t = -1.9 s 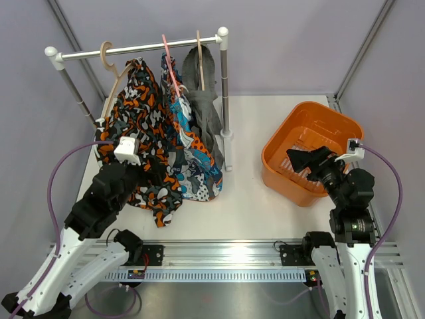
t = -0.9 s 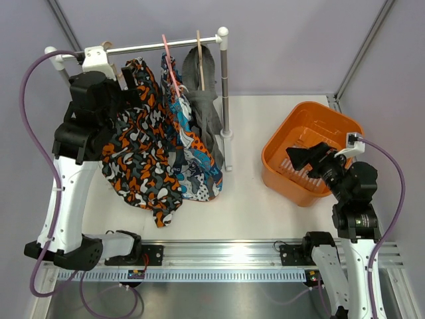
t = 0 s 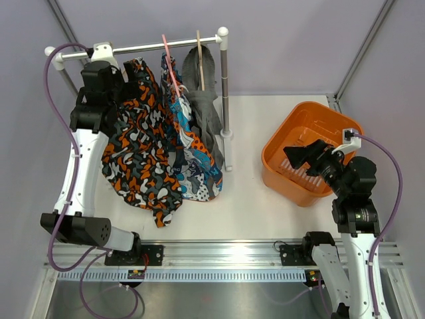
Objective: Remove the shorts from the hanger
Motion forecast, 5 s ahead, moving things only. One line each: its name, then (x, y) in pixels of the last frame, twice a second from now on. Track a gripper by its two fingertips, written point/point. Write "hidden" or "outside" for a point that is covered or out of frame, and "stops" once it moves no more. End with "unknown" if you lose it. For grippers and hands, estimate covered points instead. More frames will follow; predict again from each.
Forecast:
orange camouflage shorts: (141, 146) (142, 146) (143, 146) (141, 148) (137, 159) (140, 174) (160, 180) (170, 189) (172, 200) (175, 216) (179, 209)
beige hanger: (118, 85) (119, 85) (124, 83) (120, 83) (118, 97) (128, 124) (160, 143) (175, 151) (181, 161) (179, 175) (185, 161)
blue patterned shorts: (190, 145) (190, 145) (190, 145) (190, 145) (190, 144) (191, 142) (209, 141) (214, 137) (218, 137) (199, 130) (197, 127)
pink hanger: (172, 70) (172, 70) (172, 70) (172, 71) (172, 71) (174, 72) (193, 71) (198, 70) (199, 70) (188, 68) (186, 68)
grey shorts: (203, 110) (203, 110) (203, 110) (203, 110) (203, 110) (203, 110) (211, 104) (211, 101) (210, 100) (201, 95) (204, 98)
robot's left gripper: (108, 89)/(134, 84) (116, 86)/(132, 83) (119, 86)/(129, 84) (113, 83)/(123, 81) (111, 94)/(122, 91) (123, 127)/(134, 125) (169, 147)/(178, 151) (181, 154)/(189, 160) (188, 168)/(194, 177) (185, 175)/(189, 185) (189, 159)/(195, 167)
robot's right gripper: (286, 147)/(302, 152) (284, 148)/(300, 153) (284, 149)/(300, 153) (283, 149)/(300, 153) (283, 148)/(299, 152) (276, 151)/(291, 152) (272, 149)/(286, 149) (244, 147)/(259, 143) (242, 123)/(262, 121) (223, 121)/(240, 119) (260, 103)/(285, 104)

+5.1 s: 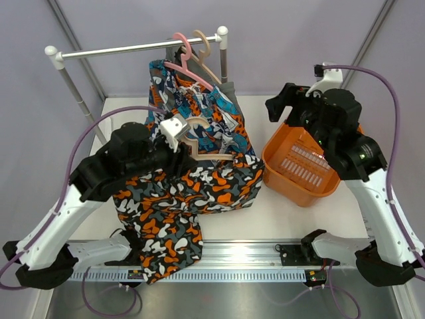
orange camouflage shorts: (179, 206) (190, 190) (195, 183) (197, 189) stops
beige hanger: (187, 157) (211, 129) (225, 120) (225, 136) (225, 142) (225, 143) (225, 143) (223, 142) (221, 141) (219, 140) (218, 138)
robot's left gripper: (191, 155)/(198, 162) (213, 124)/(221, 131) (227, 120)/(235, 126) (234, 120)/(236, 122) (237, 126)/(237, 126) (237, 126)/(237, 126) (236, 126)/(236, 127) (236, 126)/(236, 127) (234, 125)/(235, 125) stops
robot's right gripper: (267, 102)/(292, 103) (258, 120)/(279, 120) (262, 126)/(283, 125) (263, 125)/(279, 125) (270, 127)/(274, 127) (257, 136)/(272, 130) (251, 141)/(265, 130) (244, 142)/(257, 131) (239, 138)/(250, 129) stops

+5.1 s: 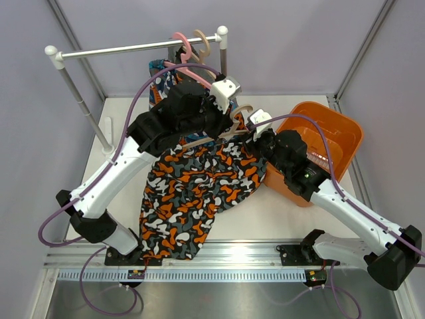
orange camouflage shorts: (195, 190) (195, 190) (194, 190) (192, 190) (189, 189) (180, 179) (188, 173) (203, 168) (210, 168) (210, 170) (208, 173)
beige hanger: (218, 138) (218, 137) (218, 137) (217, 138) (216, 138) (215, 131) (221, 128) (231, 123) (235, 123) (233, 131) (229, 134)
orange plastic basket: (311, 153) (311, 153) (311, 153) (311, 153) (307, 151) (294, 146) (298, 153) stops
robot's left gripper: (233, 123)/(233, 124) (233, 124)/(233, 124) (234, 123)/(234, 124) (233, 124)/(233, 124) (232, 123)/(233, 124) (233, 121)/(233, 121) (234, 122)/(234, 122) (226, 125)/(229, 129) (222, 117)/(233, 141) (221, 95)/(231, 127) (222, 107)/(223, 139)
robot's right gripper: (239, 135)/(249, 127) (242, 136)/(250, 129) (243, 136)/(251, 129) (238, 137)/(248, 129) (235, 134)/(246, 127) (240, 133)/(240, 133) (249, 137)/(249, 137) (256, 135)/(256, 135) (259, 136)/(259, 136) (259, 144)/(259, 144) (258, 146)/(258, 146)

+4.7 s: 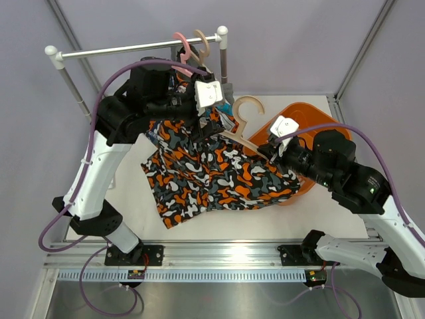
orange camouflage shorts: (209, 171) (207, 174) (206, 175) (204, 176) (203, 181) (202, 187) (198, 187) (199, 183) (199, 178) (195, 183) (225, 154)
beige hanger: (231, 134) (227, 134) (226, 134) (224, 135) (216, 142) (208, 149) (204, 146) (202, 142) (200, 125) (198, 101) (198, 80)
robot's left gripper: (218, 96)/(224, 129) (233, 115)/(230, 144) (239, 129)/(235, 150) (242, 137)/(241, 147) (220, 133)/(221, 133) (224, 134)/(225, 134) (220, 122)/(220, 122) (215, 122)/(216, 123) (190, 122)/(191, 122) (172, 101)/(173, 101) (181, 64)/(182, 64)
robot's right gripper: (259, 146)/(259, 146) (256, 146)/(256, 146) (253, 143)/(253, 143) (255, 142)/(255, 141) (256, 119)/(269, 112) (243, 132)/(254, 128) (235, 138)/(248, 135) (240, 129)/(240, 129) (276, 109)/(276, 109) (245, 125)/(245, 125) (255, 112)/(255, 112)

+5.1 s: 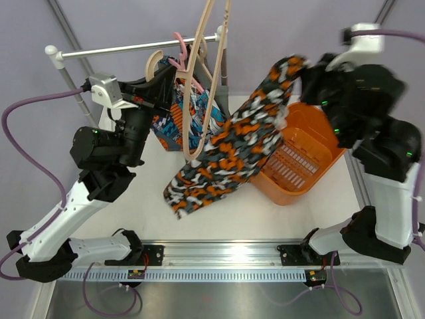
orange camouflage shorts: (237, 143) (317, 149) (279, 170) stops
beige hanger: (198, 74) (181, 93) (174, 118) (153, 129) (149, 116) (143, 103) (133, 102) (135, 108) (144, 120) (142, 107) (138, 93)
robot's left gripper: (172, 65)/(173, 66) (153, 90)/(154, 90) (153, 108)/(153, 108) (131, 116)/(132, 116) (136, 79)/(137, 78) (129, 68)/(130, 68) (118, 66)/(119, 66) (122, 73)/(123, 73) (136, 87)/(136, 86) (131, 79)/(131, 79) (121, 58)/(122, 58)
robot's right gripper: (301, 72)/(301, 72) (378, 66)/(378, 66) (272, 145)/(285, 147) (301, 107)/(320, 112) (287, 118)/(303, 120) (283, 123)/(299, 123) (279, 126)/(294, 125) (277, 128)/(291, 128) (265, 135)/(278, 132) (259, 138)/(271, 133) (257, 137)/(269, 132)

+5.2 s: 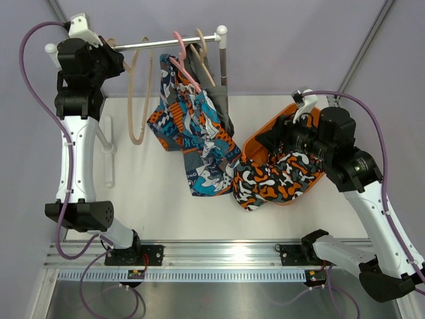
beige hanger: (137, 87) (129, 89) (124, 90) (125, 90) (122, 90) (119, 91) (123, 88) (121, 85) (120, 85) (122, 85) (118, 85)
blue patterned shorts: (195, 132) (195, 132) (195, 132) (195, 132) (195, 132) (196, 132) (197, 132) (196, 134) (192, 138) (177, 142) (158, 148)
pink hanger: (185, 69) (185, 69) (185, 69) (185, 69) (185, 69) (185, 69) (185, 69) (185, 69) hidden (168, 79) (153, 96)
grey shorts: (209, 98) (209, 98) (209, 98) (209, 98) (210, 98) (211, 98) (211, 98) (210, 99) (207, 102) (203, 108) (203, 112)
robot's left gripper: (120, 56)/(121, 55) (116, 56)/(118, 56) (99, 68)/(114, 61) (74, 73)/(94, 64) (178, 85)/(202, 84) (183, 75)/(206, 71) (166, 69)/(188, 63) (177, 73)/(193, 69) (183, 72)/(184, 72) (164, 65)/(165, 65) (158, 111)/(158, 111)
robot's right gripper: (256, 137)/(268, 132) (254, 136)/(266, 131) (254, 136)/(265, 131) (257, 139)/(269, 134) (260, 141)/(272, 136) (265, 146)/(278, 141) stops

